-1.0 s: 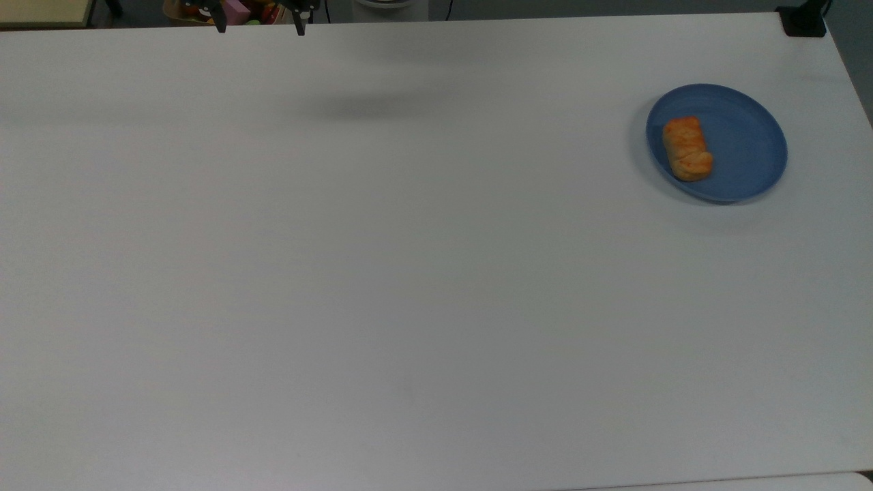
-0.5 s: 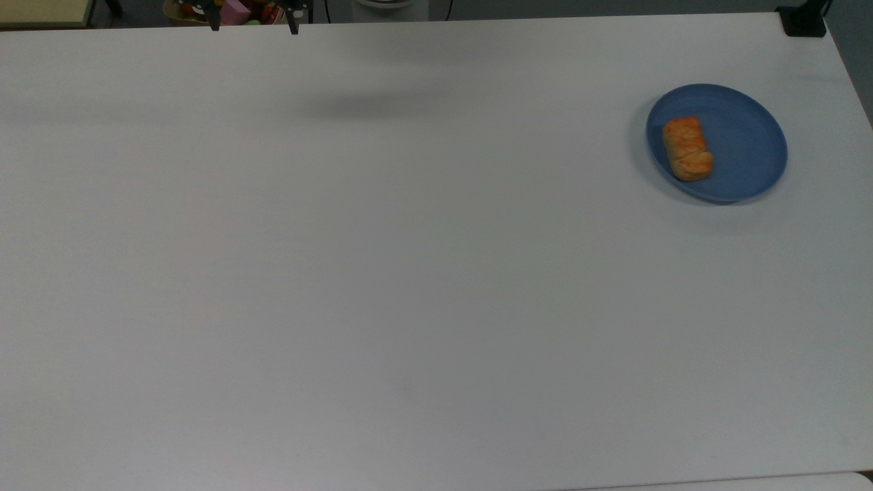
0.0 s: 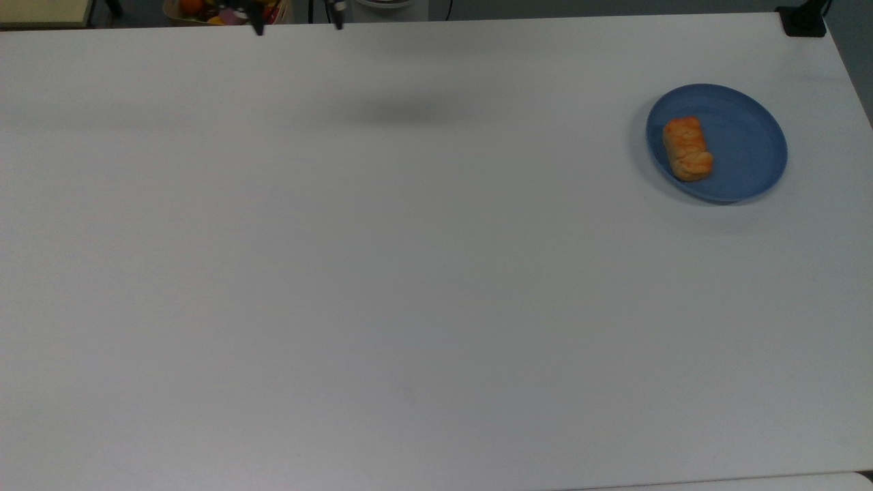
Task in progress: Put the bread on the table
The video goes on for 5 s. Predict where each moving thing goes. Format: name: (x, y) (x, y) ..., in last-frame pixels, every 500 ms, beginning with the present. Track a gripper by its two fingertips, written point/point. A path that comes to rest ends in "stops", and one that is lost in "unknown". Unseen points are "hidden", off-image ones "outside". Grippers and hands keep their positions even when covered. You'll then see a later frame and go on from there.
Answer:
golden bread pastry: (687, 149) (687, 149) (687, 149) (689, 149) (694, 150) (704, 150) (718, 113) (649, 50) (473, 24) (285, 67) (251, 116)
gripper: (269, 33)/(338, 26) (434, 24)/(509, 12) (612, 67)/(683, 54) (664, 140)/(722, 133) (677, 152)/(725, 146) (701, 152)/(709, 151) (718, 113)/(724, 113) (648, 43)/(656, 42) (449, 9)/(457, 8) (277, 60)/(284, 60) (251, 119)/(260, 119)

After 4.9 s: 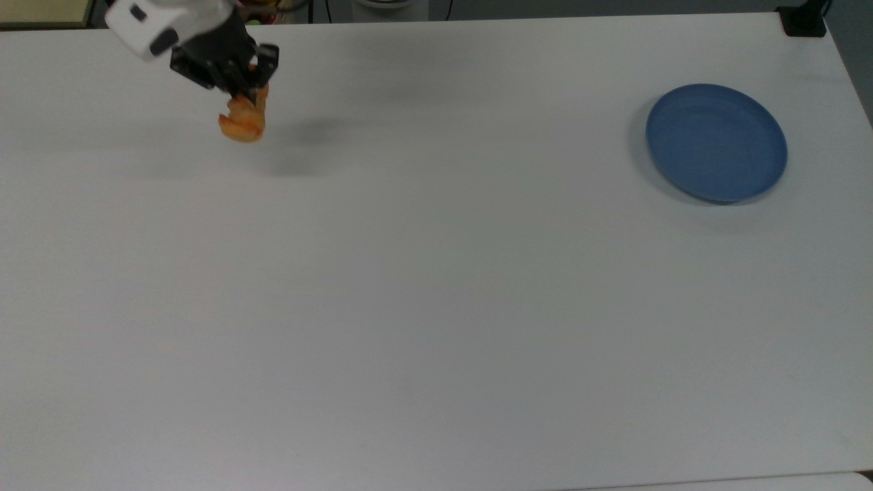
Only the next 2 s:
golden bread pastry: (245, 108) (270, 146) (283, 155) stops
gripper: (245, 105)/(254, 105) (267, 147)/(283, 146) (276, 154)/(298, 153) (273, 159)/(306, 157) (247, 154)/(304, 152)

